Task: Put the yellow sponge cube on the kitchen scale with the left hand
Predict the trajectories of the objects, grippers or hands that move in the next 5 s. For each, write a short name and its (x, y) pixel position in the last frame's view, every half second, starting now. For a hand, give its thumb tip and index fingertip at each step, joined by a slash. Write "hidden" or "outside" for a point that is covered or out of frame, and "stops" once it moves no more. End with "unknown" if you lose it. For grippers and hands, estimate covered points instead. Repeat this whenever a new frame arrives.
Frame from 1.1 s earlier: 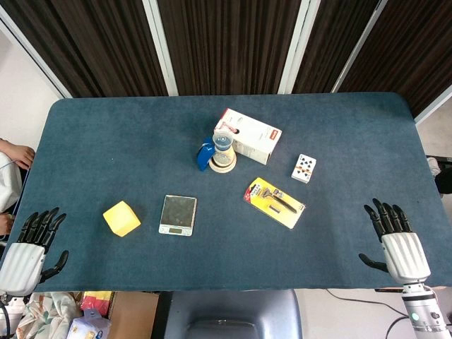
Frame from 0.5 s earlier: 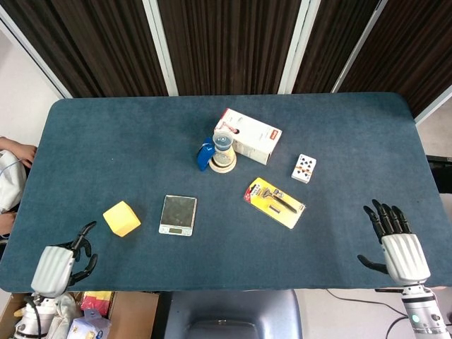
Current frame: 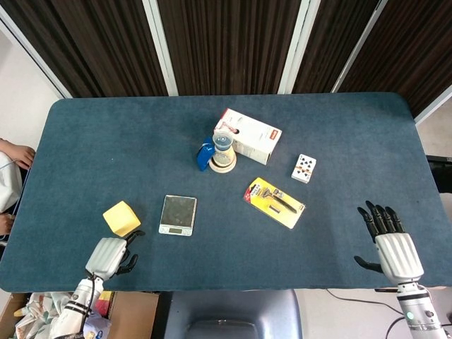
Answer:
yellow sponge cube: (121, 219) (121, 219) (121, 219) (121, 219) (121, 219) (121, 219) (121, 219) (121, 219) (127, 214) (142, 203) (170, 203)
left robot hand: (136, 256)/(143, 233) (158, 250)/(165, 227) (157, 251)/(165, 230) (155, 250)/(162, 230) (155, 250)/(162, 230) (157, 250)/(165, 230) (139, 224)/(139, 188) (128, 233)/(129, 197) (131, 226)/(130, 192) (145, 214)/(143, 183) (173, 213)/(174, 183)
right robot hand: (355, 257)/(359, 208) (352, 260)/(353, 211) (352, 261)/(353, 211) (351, 261)/(352, 212) (352, 261)/(353, 211) (353, 260)/(355, 210) (352, 262)/(354, 212) (350, 264)/(350, 214) (349, 265)/(348, 215) stops

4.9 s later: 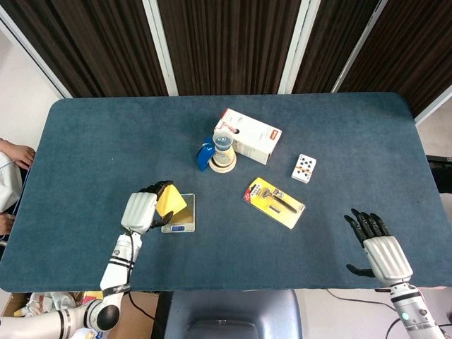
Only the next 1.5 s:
left robot hand: (172, 213)/(172, 182) (177, 215)/(179, 186) (177, 215)/(180, 182) (132, 233)/(134, 196)

